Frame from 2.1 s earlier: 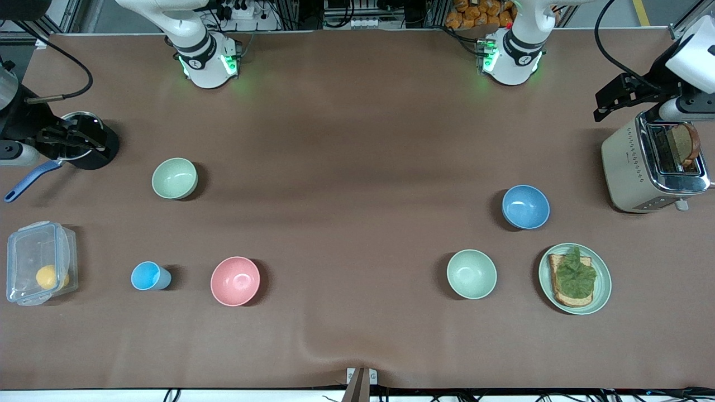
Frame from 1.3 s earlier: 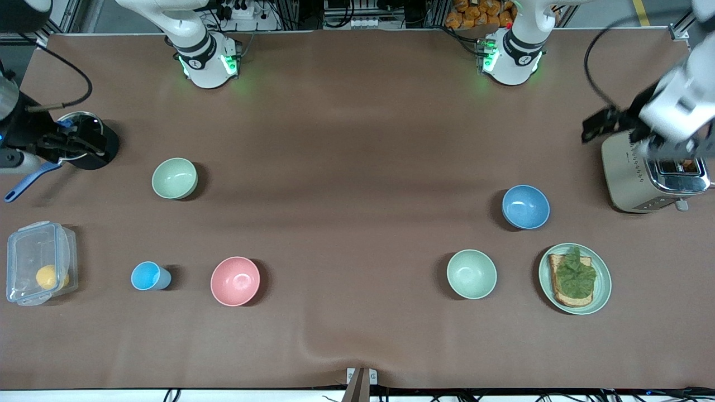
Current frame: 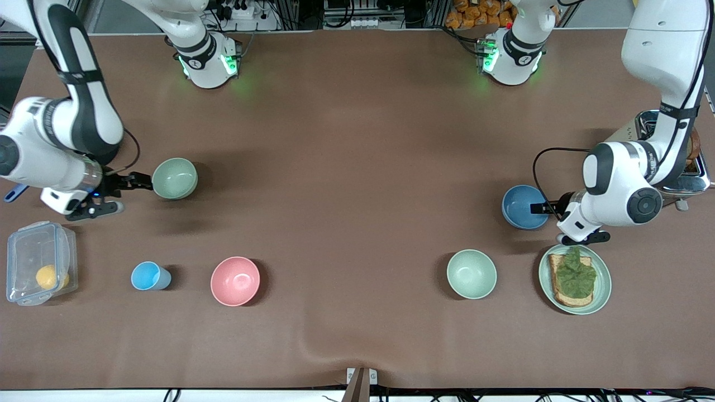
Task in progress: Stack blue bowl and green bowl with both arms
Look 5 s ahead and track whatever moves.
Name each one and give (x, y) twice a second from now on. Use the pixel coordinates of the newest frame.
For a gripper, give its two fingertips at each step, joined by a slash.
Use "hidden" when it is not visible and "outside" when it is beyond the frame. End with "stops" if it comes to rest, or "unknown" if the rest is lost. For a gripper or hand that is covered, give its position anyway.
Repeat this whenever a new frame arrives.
green bowl: (174, 179) (174, 179) (177, 180) (183, 181) (213, 178) (264, 174) (321, 170) (349, 169) (363, 170) stops
blue bowl: (525, 208) (525, 208) (527, 212) (531, 219) (536, 221) (532, 216) (522, 207) (522, 205) (526, 205) (523, 204) (512, 202)
robot's left gripper: (534, 208)/(562, 205) (535, 208)/(550, 206) (542, 208)/(544, 208) (552, 219)/(553, 218) (560, 223)/(562, 223) (554, 214)/(556, 214) (546, 206)/(548, 206) (546, 206)/(548, 206) (552, 206)/(554, 206) (550, 205)/(552, 205) (535, 202)/(537, 202)
robot's right gripper: (119, 194)/(149, 188) (137, 194)/(160, 186) (153, 192)/(164, 188) (165, 188)/(166, 188) (191, 180)/(192, 180) (250, 169)/(251, 169) (311, 160)/(312, 161) (336, 163)/(337, 164) (348, 163)/(349, 164) (351, 165)/(352, 166) (344, 162)/(357, 170)

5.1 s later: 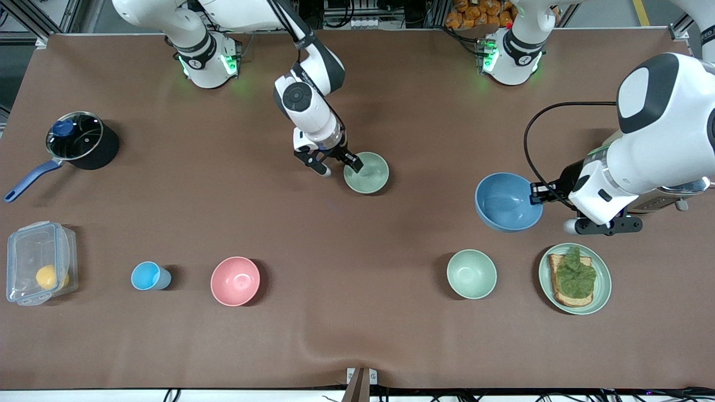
blue bowl: (508, 201) (493, 197) (448, 180) (405, 169) (383, 168) (372, 169) (368, 170) stops
robot's left gripper: (532, 201)/(534, 201) (516, 195)/(518, 195) (469, 171)/(471, 171) (421, 162)/(423, 162) (398, 164)/(400, 164) (391, 165)/(393, 165) (389, 164)/(390, 164) (385, 162)/(386, 161) (384, 162)/(386, 162) (382, 164)/(389, 162) (373, 170)/(398, 162)
robot's right gripper: (341, 160)/(358, 171) (329, 156)/(347, 176) (318, 163)/(328, 188) (325, 170)/(332, 196) (335, 170)/(340, 195) stops

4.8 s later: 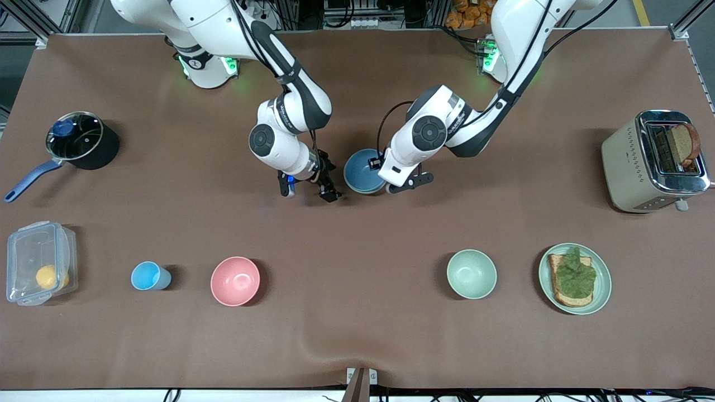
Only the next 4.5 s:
robot's left gripper: (375, 167)/(393, 161) (392, 174)/(422, 163) (458, 186)/(494, 173) (502, 191)/(538, 175) (528, 187)/(565, 172) (576, 177)/(620, 167) (588, 168)/(633, 162) (588, 163)/(634, 157) (589, 157)/(635, 151) (597, 155)/(643, 149)
robot's right gripper: (334, 170)/(339, 195) (323, 169)/(331, 194) (282, 161)/(295, 187) (237, 154)/(253, 181) (158, 160)/(178, 184) (83, 169)/(107, 188) (33, 159)/(60, 172) (24, 151)/(59, 157) (41, 155)/(81, 158) (34, 157)/(80, 160)

